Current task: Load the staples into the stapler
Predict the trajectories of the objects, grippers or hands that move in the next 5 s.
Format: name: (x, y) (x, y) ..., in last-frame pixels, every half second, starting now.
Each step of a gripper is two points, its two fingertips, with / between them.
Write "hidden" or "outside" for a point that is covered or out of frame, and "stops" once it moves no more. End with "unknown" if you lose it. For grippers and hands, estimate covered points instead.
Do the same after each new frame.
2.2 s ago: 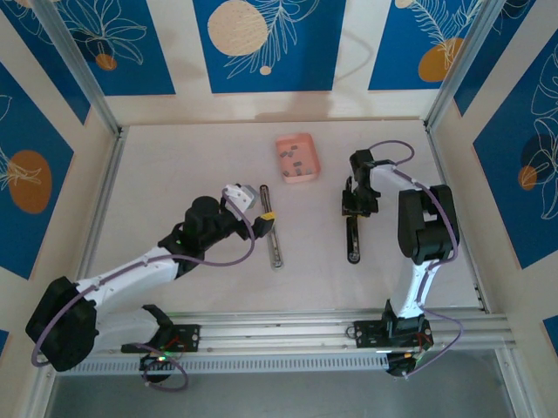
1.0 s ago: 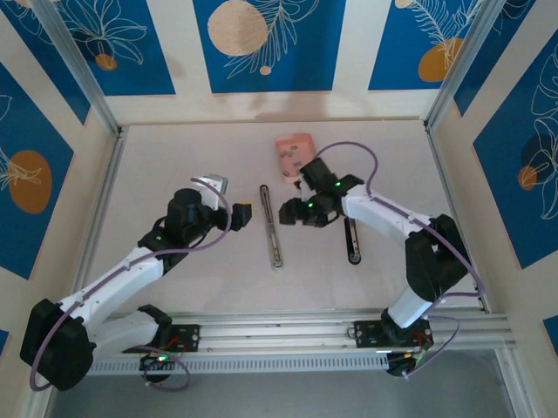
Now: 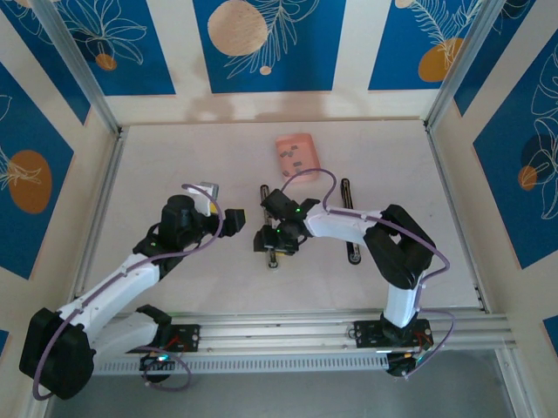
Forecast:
pink tray: (297, 158) (297, 158) (297, 158) (297, 158) (297, 158) (297, 159) (296, 165) (297, 181) (302, 203) (299, 210) (298, 214)
robot's right gripper: (259, 250)/(275, 252) (258, 246)/(275, 248) (279, 177)/(298, 179) (275, 166)/(292, 164) (277, 167)/(291, 165) (272, 183)/(284, 176) (275, 193)/(286, 188) (281, 203)/(292, 200) (282, 229)/(293, 226) (277, 231)/(292, 229) (276, 231)/(289, 231)

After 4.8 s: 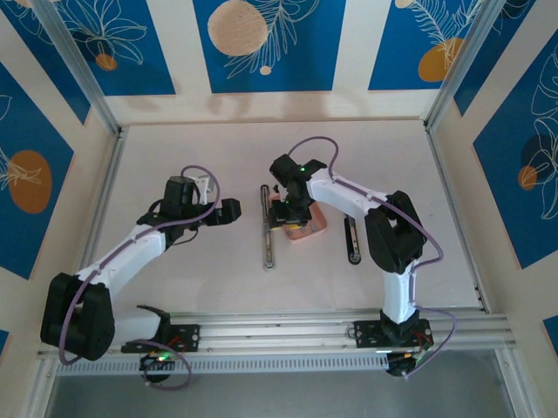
pink tray: (298, 214) (298, 214) (298, 215) (309, 218) (309, 221) stops
robot's left gripper: (214, 211)/(238, 208) (214, 210)/(238, 207) (214, 209)/(239, 207) (214, 209)/(239, 206) (215, 209)/(239, 207) (214, 214)/(238, 211) (217, 218)/(240, 213) (220, 218)/(242, 214) (221, 224)/(243, 219) stops
robot's right gripper: (275, 228)/(289, 227) (278, 233)/(289, 234) (282, 236)/(289, 236) (286, 234)/(290, 235) (286, 238)/(290, 238) (283, 243)/(295, 243) (285, 234)/(297, 234) (299, 223)/(309, 216) (306, 220)/(307, 208) (306, 228)/(304, 217) (305, 230)/(302, 220)

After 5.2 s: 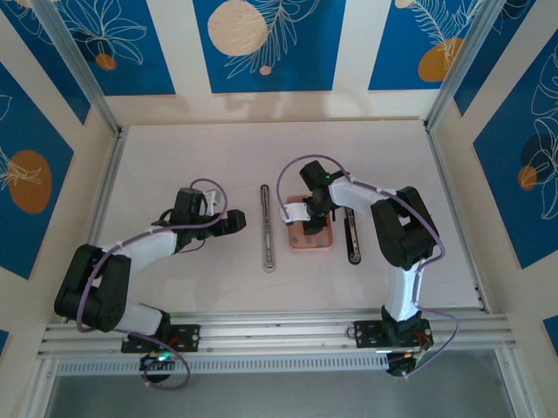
robot's left gripper: (222, 225)/(244, 220) (222, 225)/(244, 220) (222, 225)/(244, 220) (222, 225)/(244, 220) (222, 225)/(244, 220) (219, 224)/(241, 219) (215, 215)/(239, 212) (213, 225)/(237, 224) (213, 223)/(236, 223) (214, 225)/(237, 225) (210, 230)/(234, 231)
robot's right gripper: (305, 231)/(303, 221) (306, 230)/(303, 221) (309, 228)/(307, 218) (309, 234)/(306, 225) (308, 234)/(307, 229) (304, 223)/(304, 219) (307, 226)/(309, 224) (295, 241)/(297, 240) (284, 243)/(287, 242) (265, 250)/(267, 249) (265, 249)/(268, 249)

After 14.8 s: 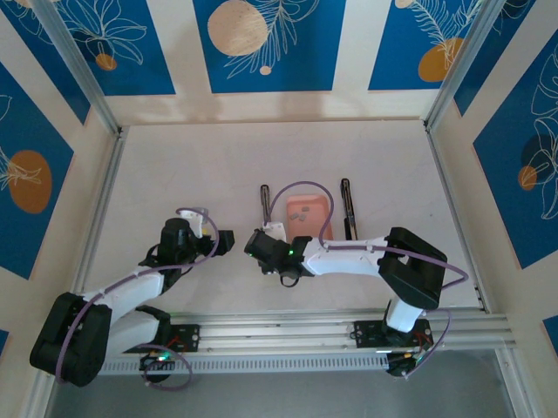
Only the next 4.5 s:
robot's right gripper: (269, 256)/(275, 254) (272, 243)/(282, 241) (272, 250)/(281, 250) (272, 256)/(281, 256) (269, 256)/(278, 257) (271, 257)/(278, 258) (270, 254)/(278, 254) (263, 254)/(271, 253) stops

